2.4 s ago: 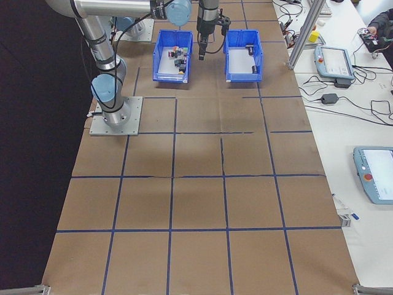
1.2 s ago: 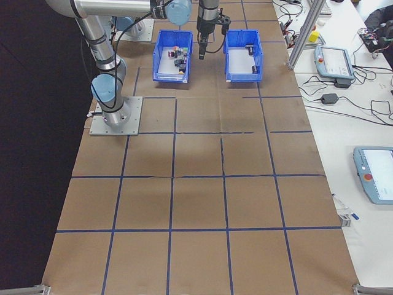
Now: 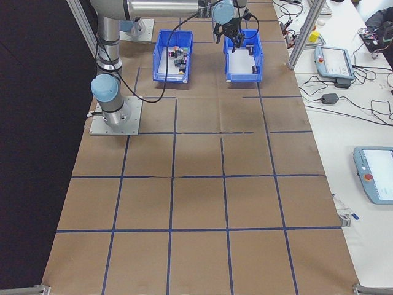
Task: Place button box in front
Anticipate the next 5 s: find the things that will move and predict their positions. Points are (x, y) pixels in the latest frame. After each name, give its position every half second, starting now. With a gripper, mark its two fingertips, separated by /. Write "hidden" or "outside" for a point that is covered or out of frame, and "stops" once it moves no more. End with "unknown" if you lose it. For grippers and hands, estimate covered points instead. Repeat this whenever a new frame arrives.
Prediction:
blue bin with colored buttons: (173, 56) (173, 56) (173, 56) (173, 56) (173, 56) (173, 56) (173, 56) (173, 56) (174, 56) (176, 54) (183, 49)
blue bin with dark parts: (243, 56) (243, 56) (243, 56) (243, 56) (243, 56) (243, 56) (246, 55) (250, 54) (254, 67) (254, 81) (242, 94)
right gripper: (217, 43)/(233, 52) (218, 42)/(234, 48) (219, 42)/(235, 44) (220, 41)/(236, 41) (221, 45)/(236, 44) (222, 48)/(235, 47) (227, 46)/(235, 45) (232, 42)/(236, 42) (236, 55)/(240, 55) (235, 68)/(239, 68) (222, 82)/(225, 82)
left gripper: outside outside outside outside outside (151, 38)/(167, 38) (152, 40)/(168, 40) (153, 43)/(169, 43) (156, 43)/(165, 43) (160, 40)/(164, 40) (165, 32)/(169, 32)

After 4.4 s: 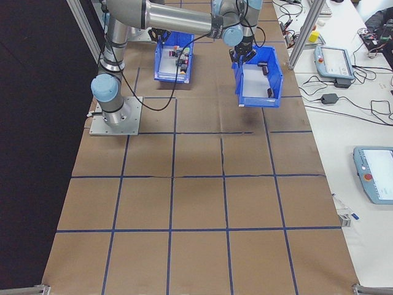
blue bin with colored buttons: (174, 56) (181, 51) (201, 48) (221, 50) (237, 53) (243, 55) (244, 56) stops
blue bin with dark parts: (258, 77) (246, 90) (234, 99) (229, 102) (229, 102) (223, 102) (216, 101) (208, 100) (202, 93) (195, 84) (191, 78)
right gripper: (239, 65)/(243, 65) (226, 78)/(229, 78) (214, 85)/(217, 85) (208, 88)/(212, 88) (207, 89)/(211, 89) (202, 88)/(206, 88) (195, 87)/(198, 87) (187, 86)/(191, 86) (181, 78)/(185, 78) (175, 69)/(179, 69) (172, 64)/(175, 64)
left gripper: (158, 43)/(162, 43) (164, 34)/(168, 34) (182, 30)/(186, 30) (203, 33)/(206, 33) (218, 40)/(222, 40) (223, 43)/(229, 43) (223, 44)/(232, 44) (223, 46)/(236, 45) outside outside outside

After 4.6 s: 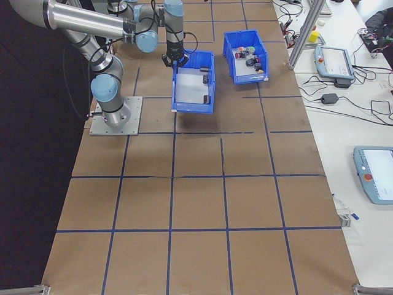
blue bin with dark parts: (193, 82) (190, 76) (187, 70) (186, 68) stops
right gripper: (174, 67)/(177, 67) (171, 62)/(174, 62) (168, 58)/(171, 58) (166, 55)/(172, 55) (164, 53)/(176, 53) (163, 52)/(179, 51) (173, 51)/(190, 53) (184, 50)/(199, 55) (189, 50)/(199, 55) (195, 50)/(198, 55) (197, 51)/(197, 56)

